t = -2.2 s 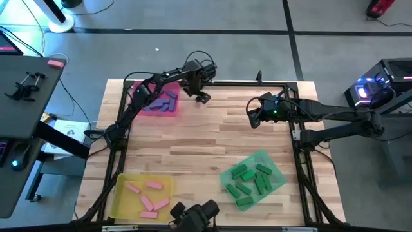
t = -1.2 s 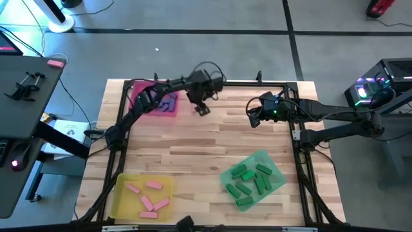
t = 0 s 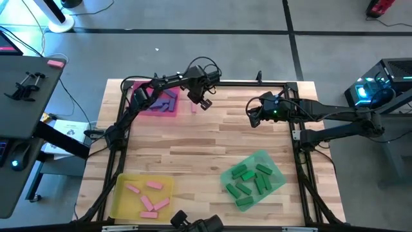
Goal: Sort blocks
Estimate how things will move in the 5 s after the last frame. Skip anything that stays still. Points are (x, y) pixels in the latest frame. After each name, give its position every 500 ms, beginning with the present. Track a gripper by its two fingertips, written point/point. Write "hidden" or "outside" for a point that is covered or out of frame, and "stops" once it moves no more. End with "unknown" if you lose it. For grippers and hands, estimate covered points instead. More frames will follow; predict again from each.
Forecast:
robot's left gripper: (194, 102)/(194, 102) (195, 103)/(195, 103) (194, 105)/(194, 105) (196, 110)/(196, 110) (199, 111)/(199, 111) (200, 99)/(200, 99) (195, 101)/(195, 101) (194, 102)/(194, 102) (198, 106)/(198, 106) (197, 106)/(197, 106) (188, 128)/(188, 128)

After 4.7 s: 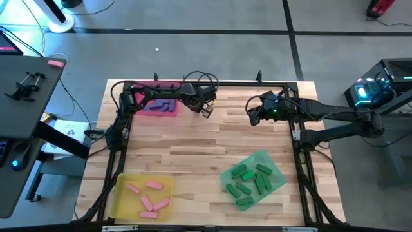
pink block: hidden hidden (186, 144) (186, 144) hidden hidden hidden (167, 169) (160, 180) (148, 198) (144, 207)
robot's left gripper: (196, 109)/(196, 109) (185, 141)/(185, 141) (192, 131)/(192, 131) (174, 142)/(174, 143) (182, 134)/(188, 139) (181, 140)/(189, 146) (182, 143)/(190, 148) (174, 147)/(175, 148) (139, 205)/(140, 207) (136, 202)/(140, 210) (173, 147)/(175, 153)
robot's right gripper: (250, 110)/(250, 110) (250, 110)/(250, 110) (250, 111)/(250, 111) (249, 113)/(249, 113) (248, 115)/(248, 115) (244, 123)/(244, 123) (250, 121)/(250, 121) (251, 120)/(251, 120) (250, 119)/(250, 119) (250, 120)/(250, 120) (256, 120)/(256, 120)

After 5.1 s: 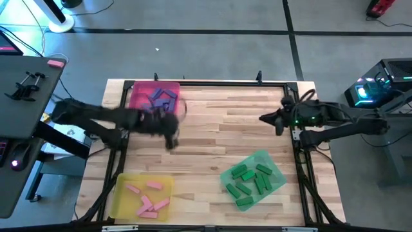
robot's left gripper: (177, 131)/(178, 133) (175, 111)/(175, 111) (170, 120)/(170, 120) (167, 120)/(167, 120) (167, 123)/(167, 123) (167, 123)/(167, 123) (167, 123)/(167, 123) (167, 123)/(167, 123) (162, 118)/(162, 118) (159, 114)/(159, 114) (162, 129)/(162, 129)
robot's right gripper: (260, 118)/(260, 118) (265, 117)/(265, 117) (263, 116)/(263, 116) (272, 108)/(272, 108) (269, 112)/(269, 112) (277, 123)/(277, 123) (267, 132)/(267, 132) (258, 138)/(258, 138) stops

